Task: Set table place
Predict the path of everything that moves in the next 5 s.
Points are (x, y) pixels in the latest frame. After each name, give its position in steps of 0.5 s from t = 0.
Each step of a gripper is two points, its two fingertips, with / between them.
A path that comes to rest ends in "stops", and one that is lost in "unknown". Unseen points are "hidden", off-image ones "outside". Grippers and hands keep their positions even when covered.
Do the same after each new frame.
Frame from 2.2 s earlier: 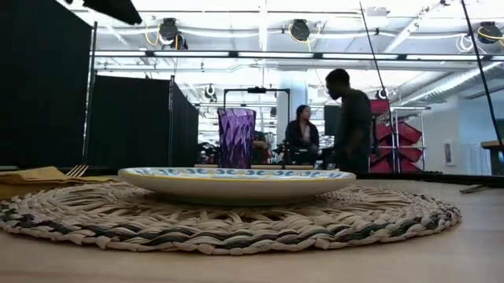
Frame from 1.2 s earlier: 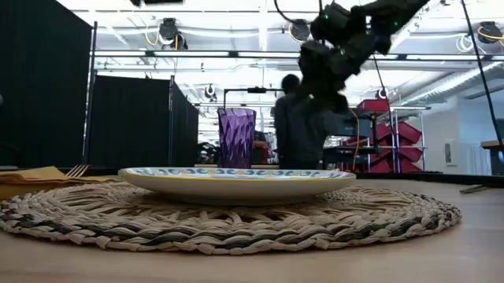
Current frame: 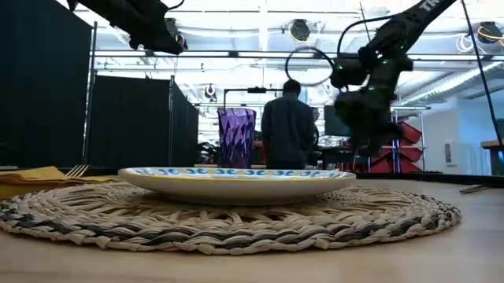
right gripper: (352, 152)/(369, 156) (379, 165)/(397, 169) (406, 178)/(424, 182) (430, 186)/(442, 189) (455, 188)/(460, 190) (481, 184)/(489, 185) (474, 159)/(485, 158) (471, 166)/(486, 165) (468, 174)/(487, 172) (468, 180)/(490, 179) (473, 188)/(490, 187)

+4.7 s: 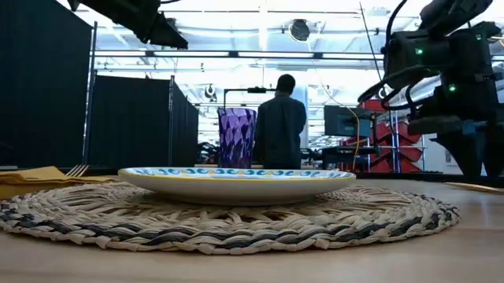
gold knife: (482, 188) (484, 189) (425, 169) (407, 154) (417, 193) (430, 193) (430, 193) (429, 193) (429, 193) (404, 165) (402, 130)
right gripper: (473, 182)/(494, 182) (473, 192)/(488, 190) (434, 162)/(438, 161) (402, 124)/(407, 123) (400, 137)/(406, 136) (390, 167)/(398, 166) (393, 184)/(404, 184) (392, 188)/(403, 188) (390, 189)/(400, 189) (383, 165)/(389, 166) (388, 134)/(393, 134)

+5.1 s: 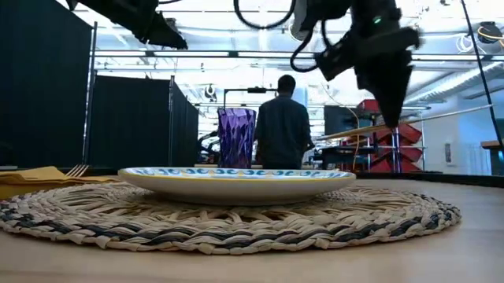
gold knife: (402, 123) (426, 125) (449, 127) (472, 129) (460, 155) (449, 171) (450, 193) (456, 193) (458, 196) (460, 198) (461, 200)
left gripper: (188, 46)/(184, 49) (189, 41)/(185, 46) (190, 37)/(186, 43) (191, 33)/(187, 41) stops
right gripper: (390, 128)/(395, 128) (416, 128)/(422, 128) (442, 128)/(449, 127) (469, 128)/(476, 127) (442, 160)/(448, 159) (420, 177)/(427, 175) (426, 197)/(437, 192) (438, 195)/(450, 191) (436, 188)/(446, 185) (434, 182)/(442, 180) (430, 175)/(436, 174)

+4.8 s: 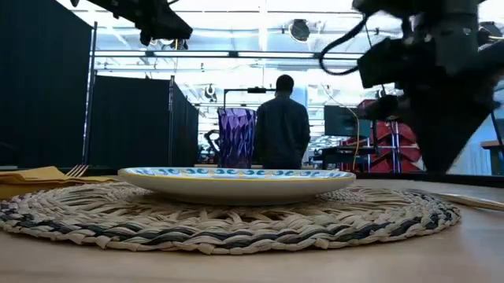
right gripper: (433, 178)/(439, 177) (426, 169)/(430, 169) (431, 175)/(435, 176) (436, 183)/(440, 184) (436, 186)/(441, 186) (436, 188)/(441, 189) (434, 191)/(439, 192) (431, 193)/(436, 194) (428, 193)/(433, 194) (415, 190)/(420, 191) (423, 190)/(428, 191)

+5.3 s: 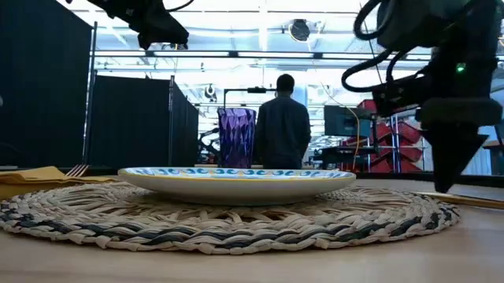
left gripper: (189, 35)/(186, 44) (189, 35)/(186, 44) (189, 35)/(186, 44) (189, 35)/(186, 44) (189, 28)/(186, 37) (172, 10)/(169, 16) (156, 0)/(151, 0) outside outside outside outside
right gripper: (439, 193)/(443, 193) (452, 194)/(458, 195) (455, 193)/(461, 194) (458, 193)/(464, 193) (378, 164)/(383, 164) (342, 151)/(351, 153) (310, 133)/(323, 136) (295, 129)/(305, 133) (292, 149)/(302, 153) (293, 161)/(304, 164) (295, 169)/(306, 171)

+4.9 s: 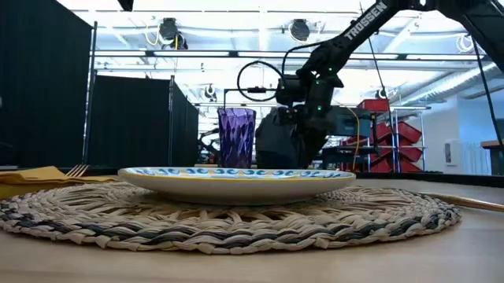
gold spoon: hidden hidden hidden hidden (321, 143) (409, 108) (484, 81) (495, 100) (485, 148) (468, 160) (486, 173)
left gripper: outside outside outside outside outside outside (178, 2)/(179, 8) (197, 8)/(195, 16) (194, 0)/(191, 0) stops
right gripper: (294, 168)/(305, 170) (302, 173)/(309, 174) (303, 166)/(308, 166) (302, 155)/(307, 156) (318, 140)/(323, 140) (403, 104)/(409, 103) (478, 78)/(483, 76) (501, 99)/(502, 98) (488, 152)/(498, 151) (462, 167)/(474, 167) (484, 182)/(496, 181)

